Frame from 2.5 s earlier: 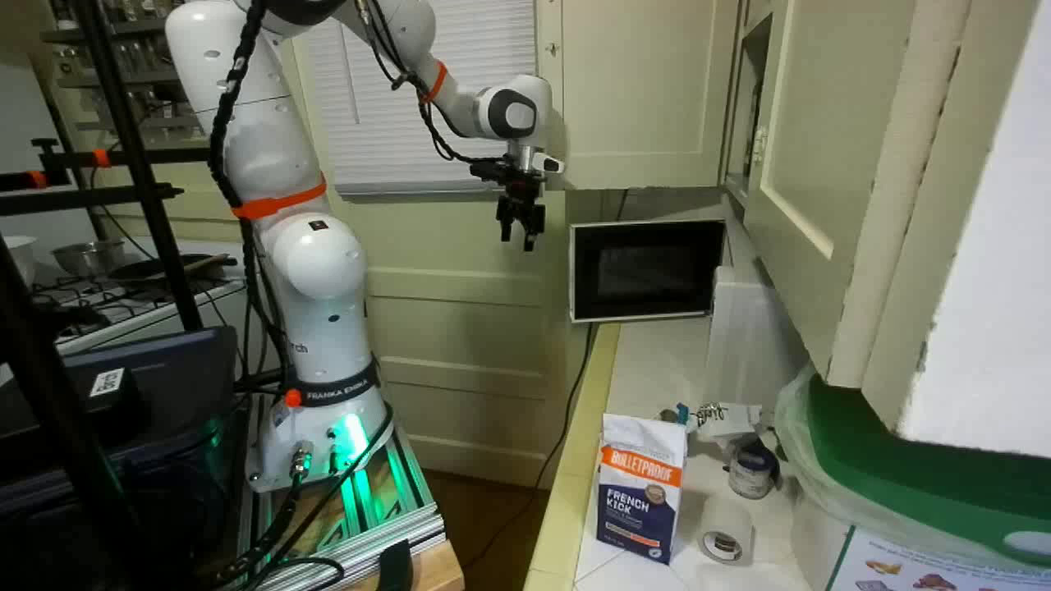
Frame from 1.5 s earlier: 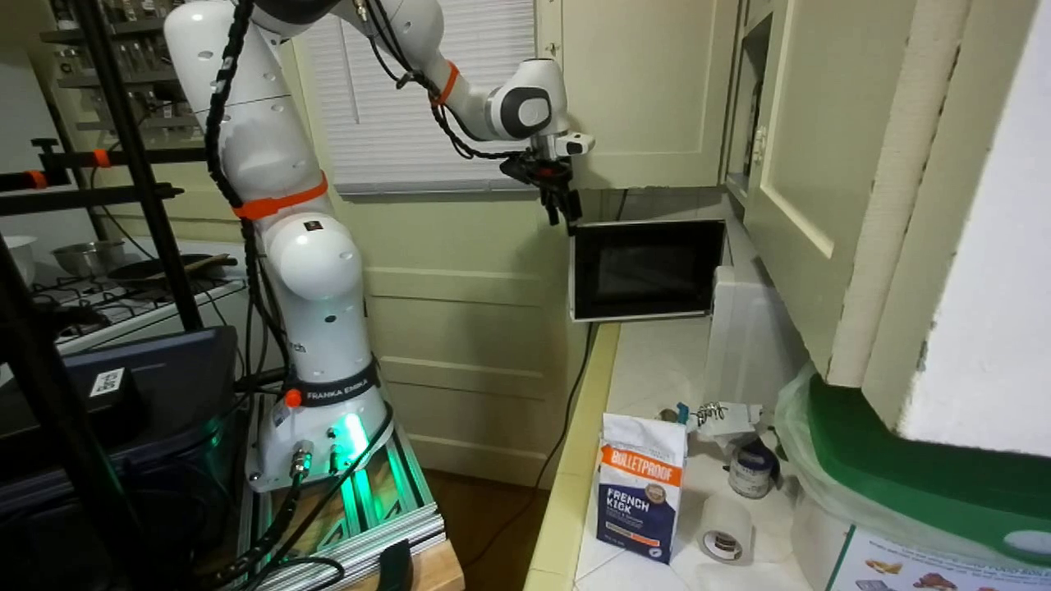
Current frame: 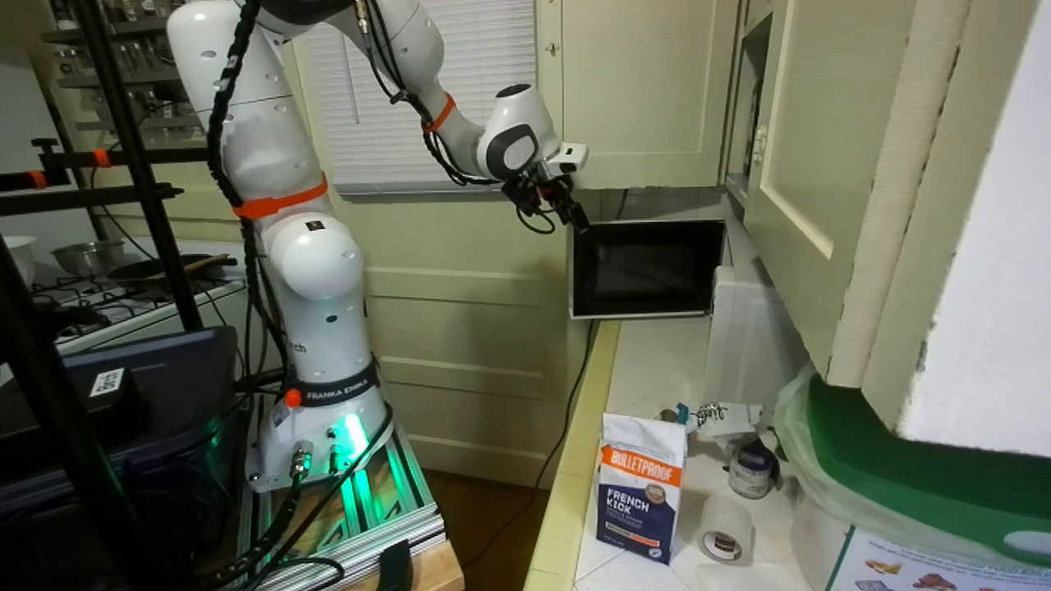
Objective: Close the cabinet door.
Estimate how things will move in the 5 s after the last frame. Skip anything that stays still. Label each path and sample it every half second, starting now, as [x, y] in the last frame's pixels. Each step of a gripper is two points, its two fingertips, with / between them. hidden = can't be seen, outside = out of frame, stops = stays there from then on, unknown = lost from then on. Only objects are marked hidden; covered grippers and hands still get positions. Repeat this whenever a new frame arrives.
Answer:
gripper: [585, 239]/[567, 225] [574, 238]/[558, 219] [579, 244]/[565, 223] [585, 251]/[571, 230] [565, 268]/[548, 251] [547, 241]/[526, 233] [535, 208]/[514, 205] [536, 188]/[515, 190] [549, 174]/[527, 179] [554, 174]/[531, 178] [560, 175]/[536, 178]

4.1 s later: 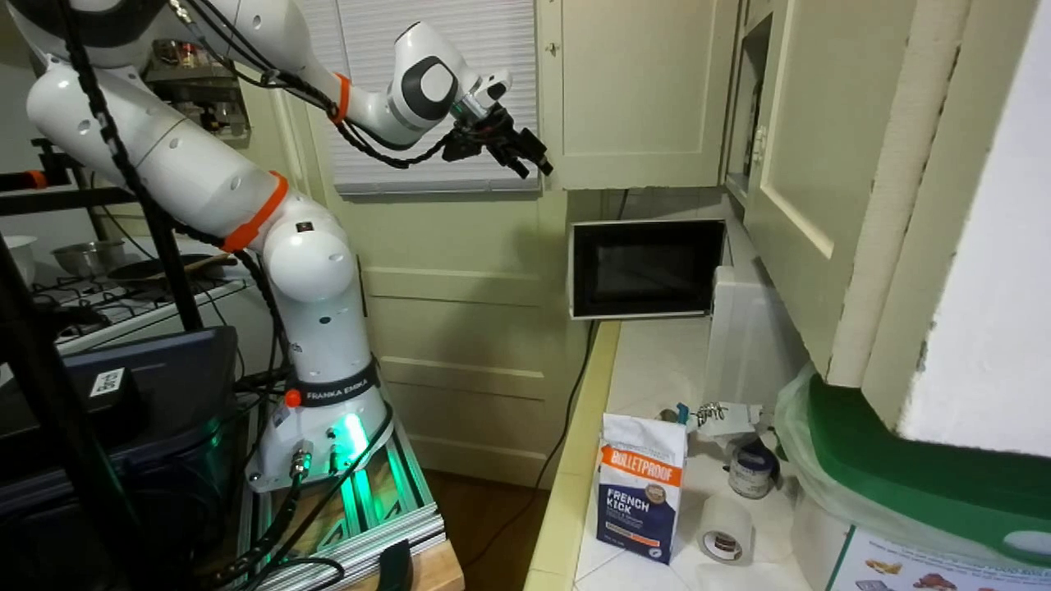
cream cabinet door: [637, 92] [637, 92] [637, 92] [637, 92] [637, 92] [637, 92] [641, 94] [647, 95] [656, 96] [664, 98] [669, 99]
gripper: [550, 174]/[528, 178] [555, 174]/[532, 177] [561, 176]/[536, 179] [565, 173]/[540, 177] [572, 167]/[549, 170] [570, 172]/[551, 171] [578, 165]/[563, 164] [587, 165]/[575, 164] [600, 159]/[592, 156] [604, 161]/[600, 156] [602, 157]/[603, 151]

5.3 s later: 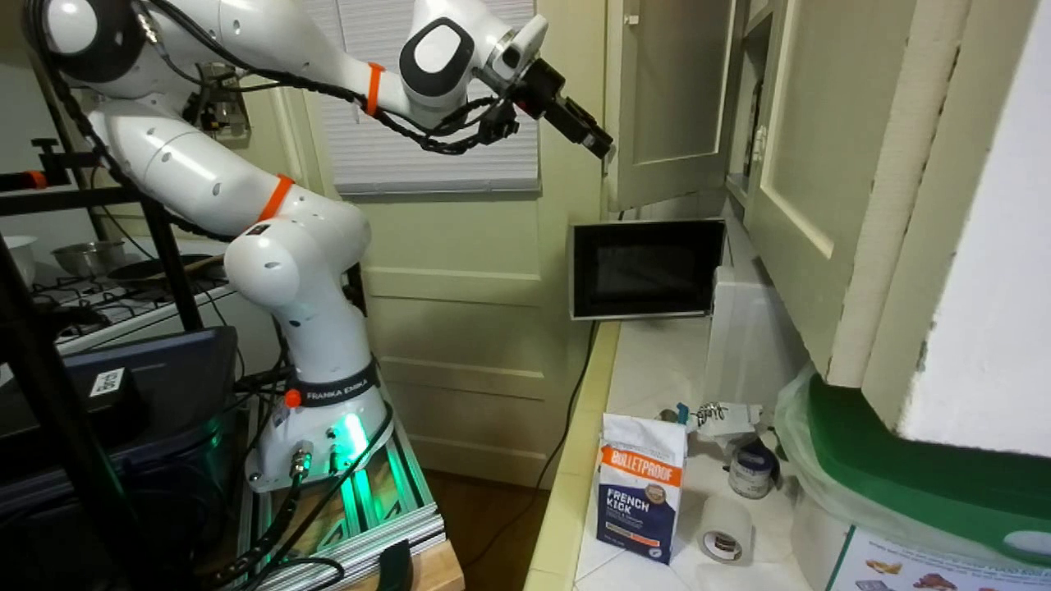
gripper: [607, 154]/[610, 147] [620, 144]/[623, 137] [609, 147]/[607, 141] [596, 149]/[591, 144] [578, 166]/[570, 161] [576, 172]/[565, 168] [596, 155]/[584, 155] [621, 137]/[611, 141] [641, 131]/[637, 136] [661, 130]/[658, 133] [656, 133]/[653, 132]

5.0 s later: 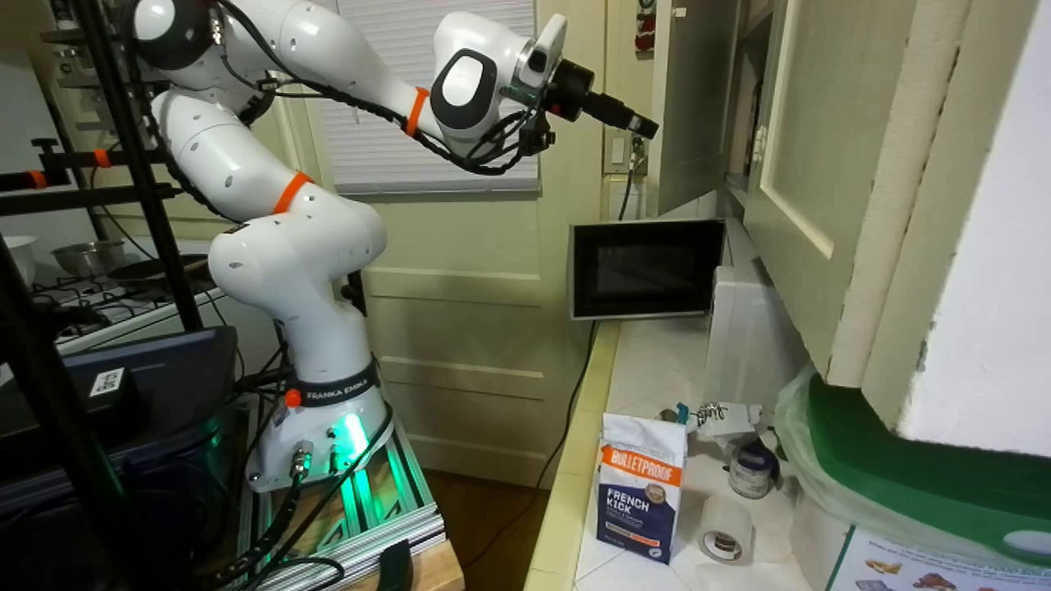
cream cabinet door: [691, 100] [694, 100] [708, 100] [720, 100] [730, 103] [730, 103] [728, 102] [730, 102] [734, 103] stops
gripper: [656, 133]/[653, 132] [659, 135]/[657, 132] [687, 132]/[684, 127] [707, 132]/[703, 125] [726, 134]/[721, 122] [718, 136]/[717, 122] [686, 154]/[695, 140] [675, 151]/[681, 140] [715, 128]/[714, 126] [738, 124]/[738, 124] [748, 124]/[748, 124]

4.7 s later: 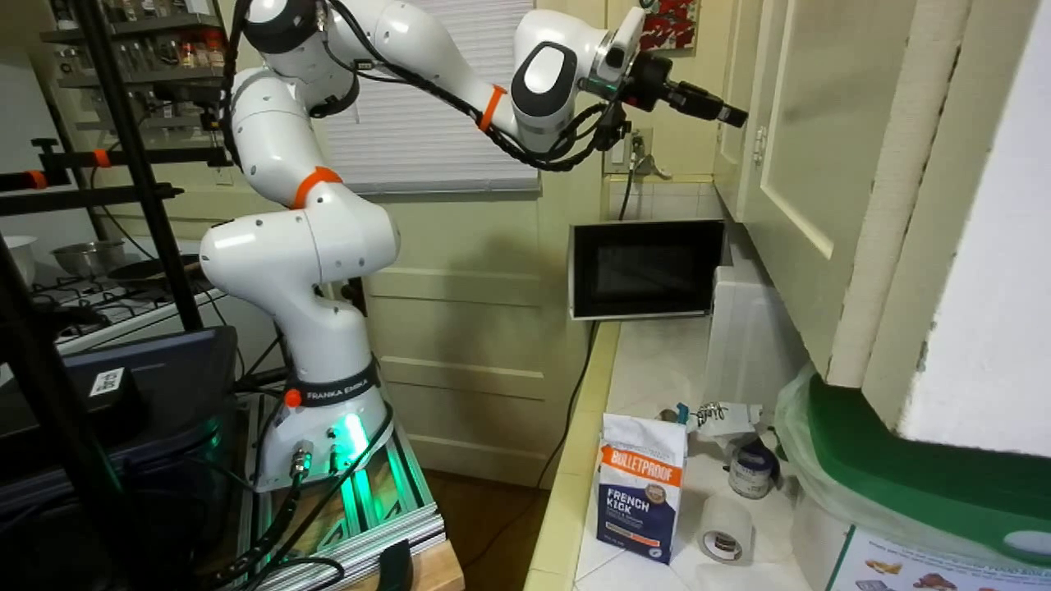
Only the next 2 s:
gripper: [744, 124]/[744, 124] [745, 122]/[745, 122] [715, 122]/[715, 122] [666, 157]/[666, 148] [616, 167]/[619, 157]

